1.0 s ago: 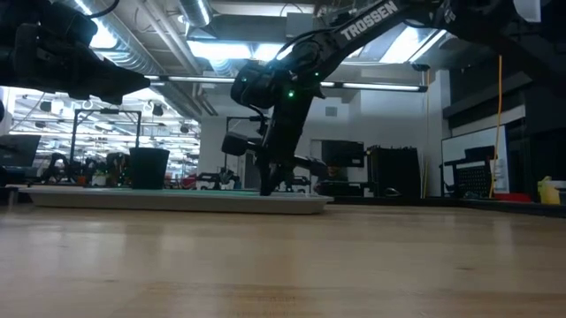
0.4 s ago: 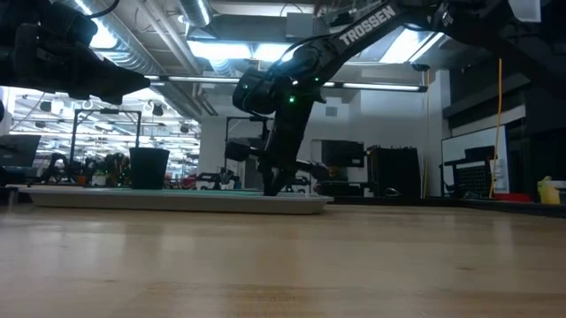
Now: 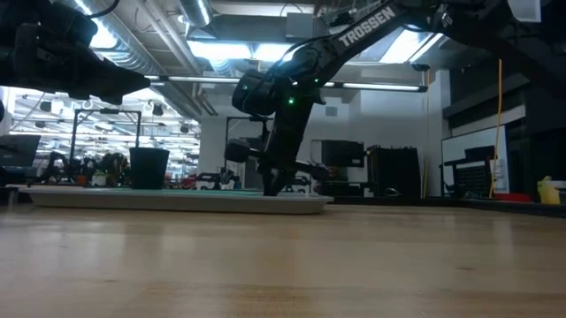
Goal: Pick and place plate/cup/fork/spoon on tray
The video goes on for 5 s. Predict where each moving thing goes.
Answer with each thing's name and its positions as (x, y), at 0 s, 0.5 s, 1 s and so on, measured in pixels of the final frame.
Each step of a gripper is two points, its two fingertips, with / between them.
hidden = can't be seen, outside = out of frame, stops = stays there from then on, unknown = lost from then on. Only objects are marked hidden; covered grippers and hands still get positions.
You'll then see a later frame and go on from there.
robot's right gripper: (265, 205)/(265, 205) (269, 203)/(269, 203) (274, 203)/(275, 203) (275, 185)/(275, 185) (284, 194)/(285, 194) (291, 198)/(291, 198) (291, 204)/(291, 204) (292, 206)/(292, 206) (290, 206)/(290, 206) (295, 207)/(295, 207) (291, 148)/(292, 148)

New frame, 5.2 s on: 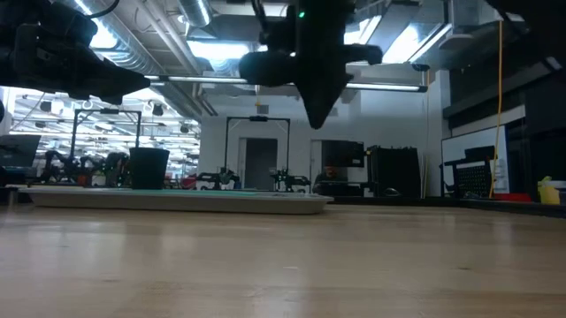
robot's right gripper: (314, 130)/(314, 130) (393, 100)/(393, 100) (459, 138)/(459, 138) (470, 117)/(469, 117) (487, 76)/(486, 77) (476, 77)/(474, 78) (473, 93)/(471, 94) (464, 92)/(462, 92) (471, 69)/(469, 70) stops

